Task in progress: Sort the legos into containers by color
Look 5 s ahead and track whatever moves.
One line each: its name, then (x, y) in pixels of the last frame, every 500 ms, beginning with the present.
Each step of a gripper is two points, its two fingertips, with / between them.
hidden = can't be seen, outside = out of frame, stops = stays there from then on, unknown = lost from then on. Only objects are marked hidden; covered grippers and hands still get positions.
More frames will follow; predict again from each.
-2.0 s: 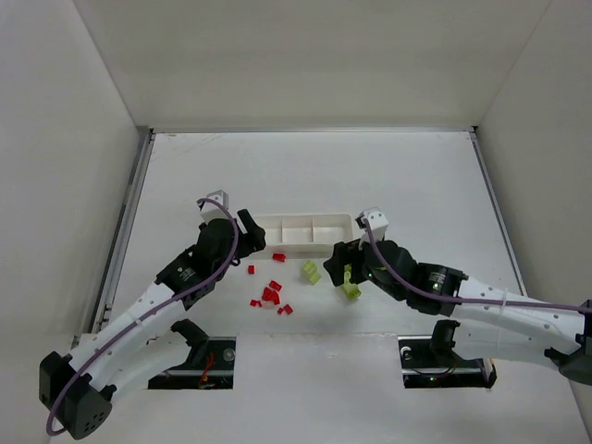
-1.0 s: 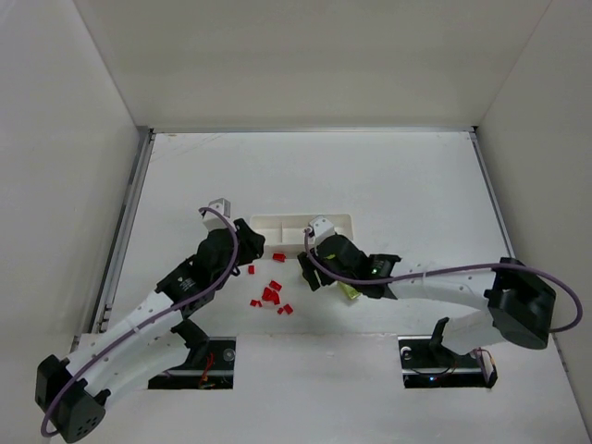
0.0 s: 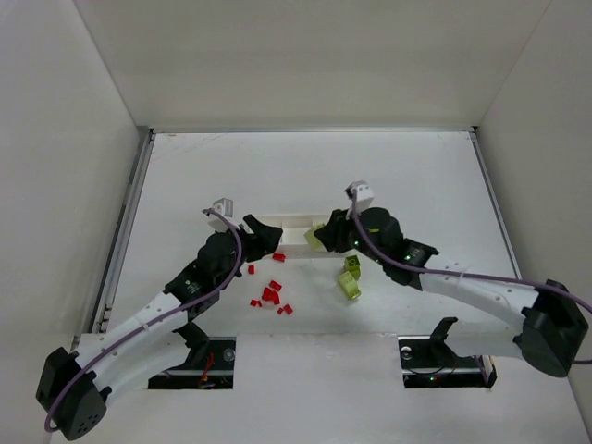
light green long lego brick: (312, 240) (294, 211) (285, 207) (284, 206) (281, 209) (275, 212) (268, 214) hidden (268, 233) hidden hidden
light green small lego brick: (316, 234) (301, 207) (292, 204) (292, 202) (291, 206) (301, 208) (304, 214) (308, 215) (301, 216) (291, 216) (280, 212)
light green small lego brick: (321, 230) (307, 204) (299, 201) (298, 200) (298, 203) (308, 206) (311, 214) (314, 214) (308, 215) (296, 215) (296, 212)
robot's left gripper: (262, 234)/(280, 228) (272, 215)/(281, 210) (271, 209)/(277, 203) (275, 208)/(281, 201) (278, 206)/(281, 202) (274, 209)/(277, 206) (266, 212)/(273, 207) (262, 218)/(272, 211) (270, 217)/(284, 208) (282, 220)/(289, 211) (282, 212)/(284, 207)
robot's right gripper: (315, 233)/(324, 230) (307, 203)/(311, 206) (299, 200)/(300, 205) (298, 200)/(298, 205) (296, 204)/(296, 208) (308, 206)/(308, 211) (311, 213)/(313, 217) (314, 213)/(317, 217) (307, 215)/(310, 218) (293, 214)/(295, 218) (292, 209)/(293, 214)

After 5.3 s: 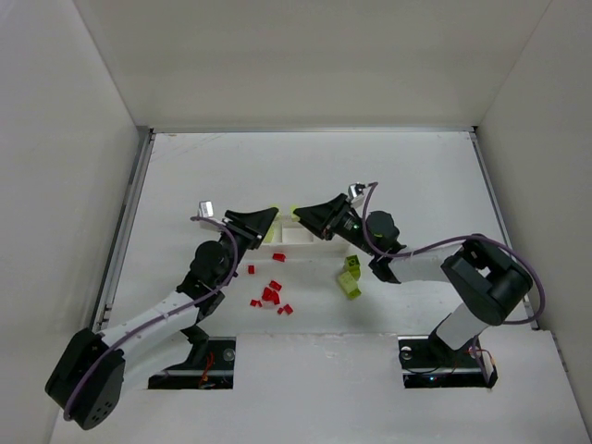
light green small lego brick: (274, 210) (253, 220) (251, 225) (253, 226) hidden hidden hidden hidden (265, 229) stops
light green small lego brick: (296, 211) (285, 215) (275, 220) (274, 227) (276, 230) (277, 229) hidden hidden (277, 229) stops
robot's left gripper: (271, 212)/(275, 208) (250, 223)/(256, 218) (244, 230)/(252, 225) (244, 229)/(253, 224) (256, 225)/(266, 221) (263, 225)/(274, 222) (261, 226)/(278, 222) (255, 229)/(266, 226) (234, 258)/(248, 253) (237, 268)/(252, 263) (238, 271)/(254, 266)
robot's right gripper: (295, 211)/(296, 215) (285, 216)/(288, 220) (271, 221)/(278, 223) (268, 219)/(278, 222) (305, 228)/(310, 229) (336, 258)/(354, 257) (340, 275)/(362, 273) (306, 293)/(321, 284) (262, 312)/(279, 296) (264, 298)/(274, 289) (270, 296)/(277, 290)

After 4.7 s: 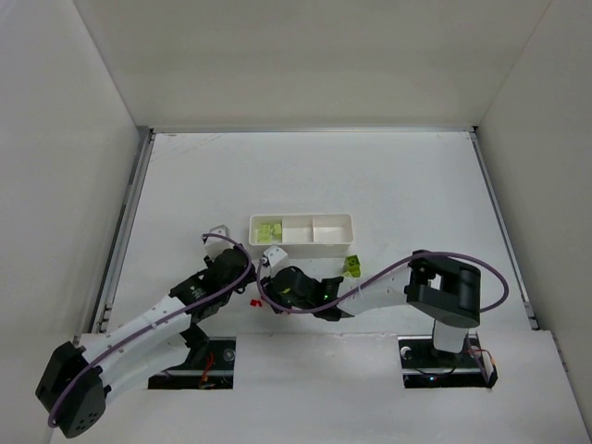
red lego brick: hidden (265, 292) (265, 292) hidden hidden hidden hidden hidden hidden (306, 227) (306, 227)
robot's left gripper: (237, 270)/(252, 265) (241, 270)/(254, 266) (257, 279)/(268, 278) (257, 288)/(272, 289) (259, 290)/(273, 291) (263, 289)/(273, 290) (263, 286)/(273, 287) (270, 251)/(280, 250) (291, 225)/(300, 225) (284, 220)/(301, 219) (262, 234)/(274, 232)
robot's right gripper: (266, 297)/(273, 291) (272, 292)/(279, 286) (295, 235)/(303, 233) (293, 223)/(306, 221) (293, 230)/(308, 227) (298, 248)/(313, 245) (304, 250)/(318, 247) (307, 269)/(321, 264) (305, 294)/(319, 287) (297, 316)/(308, 307) (284, 320)/(293, 312)

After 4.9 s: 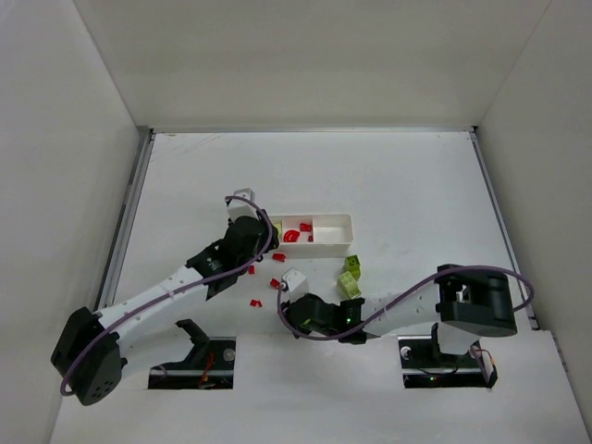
small red lego brick: hidden hidden hidden hidden (291, 291) hidden (293, 229) stops
olive green long lego brick: (349, 287) (349, 287) (349, 287) (349, 287) (349, 287) (349, 287) (349, 287) (349, 287) hidden (320, 261) (297, 218)
pale green lego brick: (350, 290) (350, 290) (350, 290) (350, 290) (350, 290) (350, 290) (350, 290) hidden hidden (314, 263) (290, 218)
pale green square lego brick: (347, 279) (347, 279) (347, 279) (347, 279) (347, 279) (347, 279) (347, 279) hidden hidden (326, 254) (306, 211)
robot's left gripper: (263, 231)/(276, 229) (249, 267)/(260, 266) (247, 283)/(259, 282) (245, 291)/(257, 289) (246, 288)/(257, 286) (255, 286)/(266, 283) (265, 268)/(277, 265) (278, 259)/(290, 257) (279, 257)/(291, 255) (268, 239)/(278, 234) (268, 228)/(273, 221)
robot's right gripper: (285, 321)/(294, 312) (286, 308)/(287, 307) (282, 309)/(291, 301) (281, 303)/(284, 300) (298, 267)/(302, 265) (292, 227)/(304, 224) (324, 254)/(343, 251) (340, 283)/(361, 280) (340, 283)/(350, 281) (316, 255)/(326, 254) (300, 214)/(305, 217)

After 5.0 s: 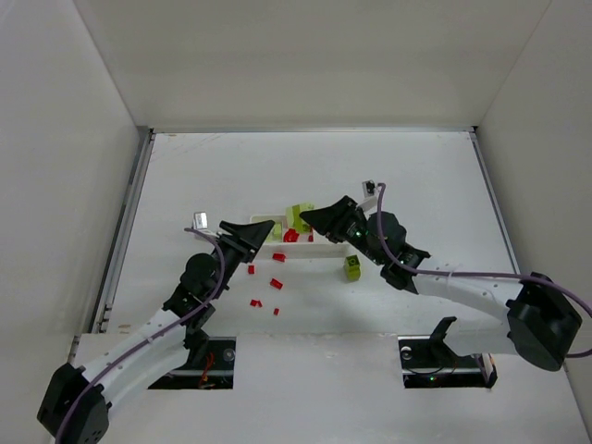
olive green long lego brick: (297, 218) (284, 219) (281, 221) (288, 225) (300, 231) (312, 236) (309, 233) (295, 221) (293, 214) stops
pale green lego brick: (290, 218) (277, 219) (274, 221) (274, 222) (275, 224) (275, 226) hidden hidden hidden hidden hidden
pale green square lego brick: (306, 211) (292, 212) (289, 213) (297, 218) (309, 224) (321, 230) (317, 226) (303, 214) stops
robot's left gripper: (267, 227)/(272, 221) (272, 222)/(275, 216) (270, 218)/(272, 214) (262, 217)/(265, 213) (268, 220)/(276, 215) (261, 226)/(275, 220) (273, 217)/(285, 209) (289, 221)/(295, 213) (286, 217)/(290, 209) (289, 216)/(291, 211) (288, 219)/(290, 214)
robot's right gripper: (301, 214)/(306, 217) (289, 214)/(292, 218) (284, 215)/(285, 220) (305, 216)/(305, 221) (316, 224)/(320, 227) (319, 234)/(325, 236) (314, 227)/(320, 229) (299, 216)/(301, 220) (297, 209)/(297, 214) stops

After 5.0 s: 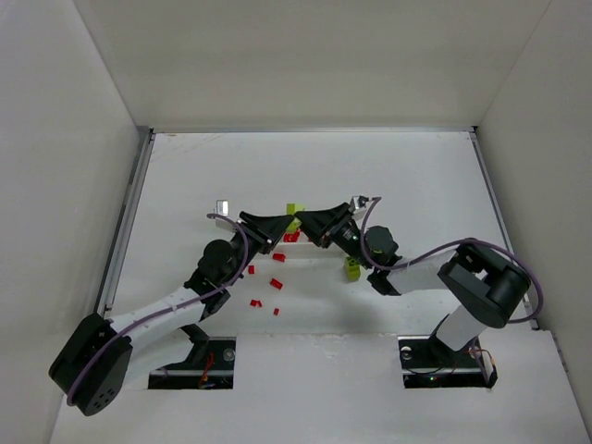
olive green long lego brick: (291, 217) (285, 209) (329, 214) (340, 230) (327, 231) stops
pale green square lego brick: (300, 211) (324, 219) (367, 219) (378, 230) (335, 233) hidden hidden (271, 227) stops
robot's left gripper: (288, 219)/(290, 214) (282, 212)/(286, 207) (322, 215)/(329, 212) (332, 225)/(344, 222) (302, 212)/(315, 207) (235, 228)/(245, 220) (233, 237)/(243, 228) (234, 237)/(245, 229) (251, 240)/(263, 234) (262, 237)/(274, 232) (269, 241)/(282, 236)
robot's right gripper: (297, 213)/(296, 218) (320, 220)/(320, 225) (357, 221)/(360, 225) (371, 233)/(376, 237) (337, 238)/(345, 240) (270, 230)/(280, 229) (261, 230)/(271, 229) (272, 224)/(288, 223) (347, 252)/(369, 254) (344, 268)/(364, 267) (347, 264)/(357, 263)

